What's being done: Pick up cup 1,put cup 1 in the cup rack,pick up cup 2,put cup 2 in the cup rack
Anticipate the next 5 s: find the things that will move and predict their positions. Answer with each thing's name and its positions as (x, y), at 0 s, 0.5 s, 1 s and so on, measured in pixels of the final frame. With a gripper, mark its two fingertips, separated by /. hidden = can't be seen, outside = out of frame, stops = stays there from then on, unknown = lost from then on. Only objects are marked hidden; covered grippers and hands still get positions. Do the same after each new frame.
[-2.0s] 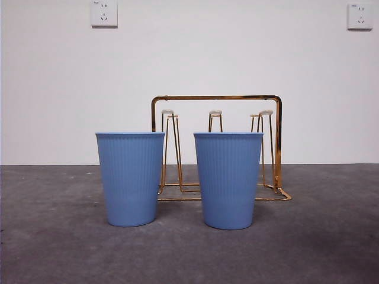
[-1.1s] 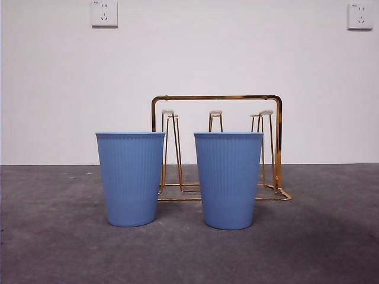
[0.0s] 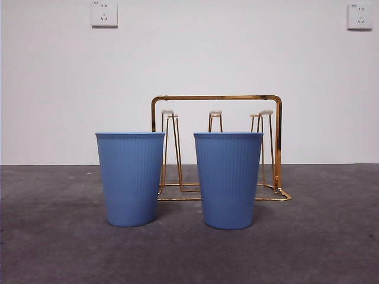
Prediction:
blue ribbed cup: (229, 178) (229, 178) (229, 178) (229, 178) (229, 177) (221, 170) hidden hidden hidden hidden hidden
right gripper: outside outside outside (238, 101)/(290, 121) (239, 145)/(262, 152) (246, 151)/(253, 154) outside outside outside outside outside

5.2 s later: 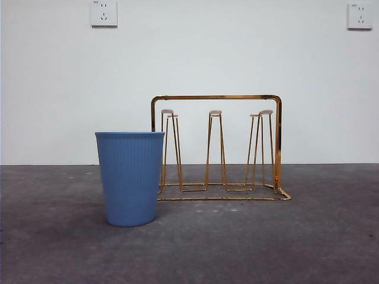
blue ribbed cup: hidden hidden hidden hidden hidden (267, 69) (269, 96) (270, 141) stops
left gripper: outside outside outside outside outside (248, 60)/(287, 51) (250, 84)/(288, 80) (251, 126)/(290, 125) (252, 138)/(296, 136) (249, 158)/(302, 154) (251, 157)/(313, 143)

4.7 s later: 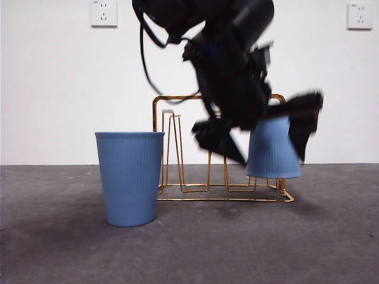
blue ribbed cup: (130, 176) (130, 176) (130, 176) (130, 176) (132, 176) (150, 127) hidden hidden hidden hidden hidden
left gripper: (247, 166)/(304, 163) (253, 152)/(319, 131) outside outside outside outside outside outside outside outside outside
right gripper: outside outside outside (136, 76)/(185, 108) (144, 139)/(171, 153) (175, 110)/(183, 115) outside outside outside outside outside

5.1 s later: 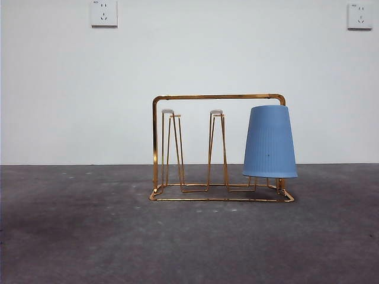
blue ribbed cup: hidden hidden hidden hidden hidden (151, 3) (162, 18) (159, 41) (163, 59) (168, 89) (168, 105)
left gripper: outside outside outside outside outside outside outside (142, 38)/(185, 38) (148, 52)/(189, 51) (153, 80)/(194, 82) (154, 95)/(194, 98)

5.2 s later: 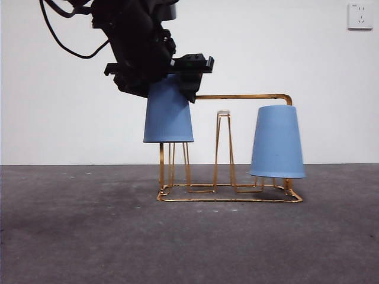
blue ribbed cup: (168, 109) (168, 135) (165, 141) (169, 144) stops
left gripper: (154, 100)/(194, 103) (153, 126)/(194, 130) (146, 140)/(190, 142) (134, 156)/(186, 150) (128, 123)/(184, 96) outside outside outside outside outside outside

